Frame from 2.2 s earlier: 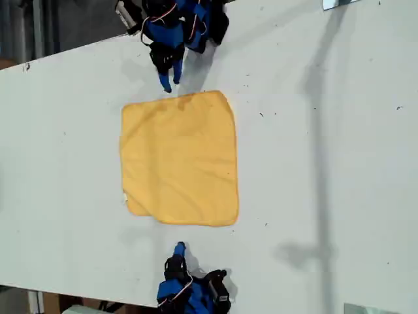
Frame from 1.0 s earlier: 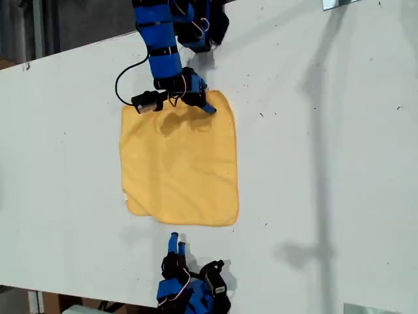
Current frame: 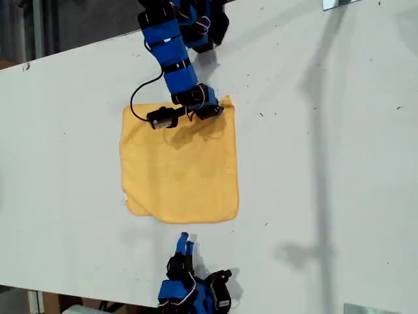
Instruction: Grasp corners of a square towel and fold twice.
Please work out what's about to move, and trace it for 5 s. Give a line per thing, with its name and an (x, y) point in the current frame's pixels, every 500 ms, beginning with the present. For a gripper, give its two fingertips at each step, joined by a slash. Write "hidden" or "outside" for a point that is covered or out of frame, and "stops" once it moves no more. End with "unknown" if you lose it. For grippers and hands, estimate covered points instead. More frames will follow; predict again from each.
yellow towel: (179, 161) (179, 161) (180, 160) (183, 159) (160, 161) (150, 162) (145, 163) (148, 162) (148, 160) (148, 160) (147, 155)
robot's left gripper: (192, 239)/(190, 234) (216, 226)/(218, 215) (229, 215)/(230, 204) (230, 208)/(230, 208) (154, 213)/(154, 213) (113, 222)/(113, 222) (126, 219)/(126, 218) (141, 210)/(141, 210) (150, 214)/(150, 201) (141, 236)/(139, 223) (143, 239)/(141, 228)
robot's right gripper: (215, 98)/(215, 98) (215, 98)/(215, 98) (215, 98)/(215, 98) (215, 100)/(215, 100) (157, 106)/(157, 106) (113, 113)/(113, 113) (128, 116)/(128, 116) (139, 107)/(139, 107) (143, 107)/(147, 127) (136, 95)/(138, 120) (145, 94)/(147, 118)

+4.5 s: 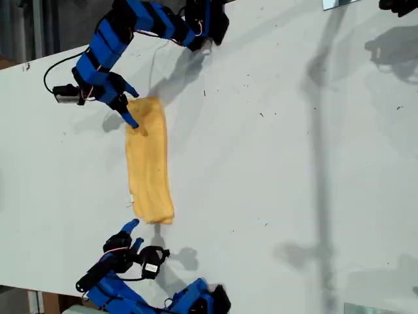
yellow towel: (148, 160) (147, 155) (146, 151) (145, 148) (147, 162) (148, 168) (152, 171) stops
robot's left gripper: (141, 236)/(139, 224) (143, 240)/(141, 228) (156, 244)/(153, 234) (173, 238)/(171, 229) (177, 238)/(174, 229) (178, 238)/(175, 230) (179, 238)/(175, 230) (178, 238)/(175, 230) (179, 244)/(175, 237) (189, 242)/(185, 235) (190, 242)/(190, 236)
robot's right gripper: (136, 94)/(138, 119) (146, 94)/(148, 118) (145, 85)/(145, 86) (134, 111)/(134, 111) (131, 156)/(131, 157) (135, 174)/(136, 176) (132, 175)/(137, 189) (133, 125)/(132, 143) (168, 84)/(163, 98) (181, 77)/(175, 84) (182, 77)/(176, 84)

